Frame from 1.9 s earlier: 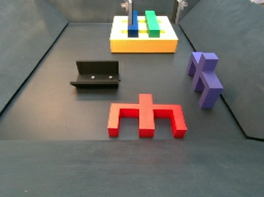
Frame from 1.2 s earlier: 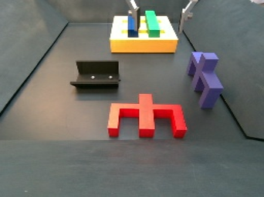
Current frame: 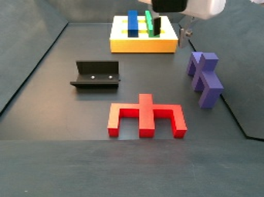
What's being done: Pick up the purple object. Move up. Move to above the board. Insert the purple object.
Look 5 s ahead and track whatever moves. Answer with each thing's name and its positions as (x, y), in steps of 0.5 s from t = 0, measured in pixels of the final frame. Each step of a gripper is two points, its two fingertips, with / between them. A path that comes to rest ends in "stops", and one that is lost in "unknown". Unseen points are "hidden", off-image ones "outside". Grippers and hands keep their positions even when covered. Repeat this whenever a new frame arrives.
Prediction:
purple three-pronged block: (205, 78) (205, 78) (205, 78) (205, 78) (205, 78) (204, 77) (202, 74) (202, 73) (210, 55) (229, 12) hidden
gripper: (156, 34)/(180, 45) (169, 37)/(187, 50) (189, 45)/(201, 61) (199, 50)/(209, 67) (200, 55)/(211, 72) (202, 58)/(207, 66) (201, 56)/(206, 63) (199, 56)/(204, 64) (206, 41)/(212, 48) outside outside

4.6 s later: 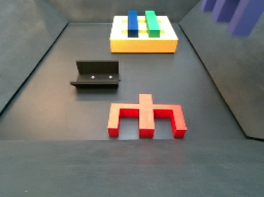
purple three-pronged block: (232, 3) hidden hidden hidden hidden hidden hidden hidden (144, 2) stops

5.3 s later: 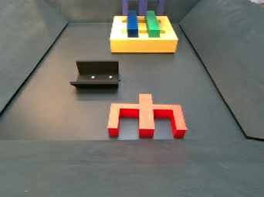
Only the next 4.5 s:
purple three-pronged block: (143, 4) (142, 5) (142, 6) (143, 9) (142, 11) stops
gripper: outside outside outside outside outside outside outside (137, 0)/outside (137, 0)/(147, 0) (136, 5)/(145, 4)

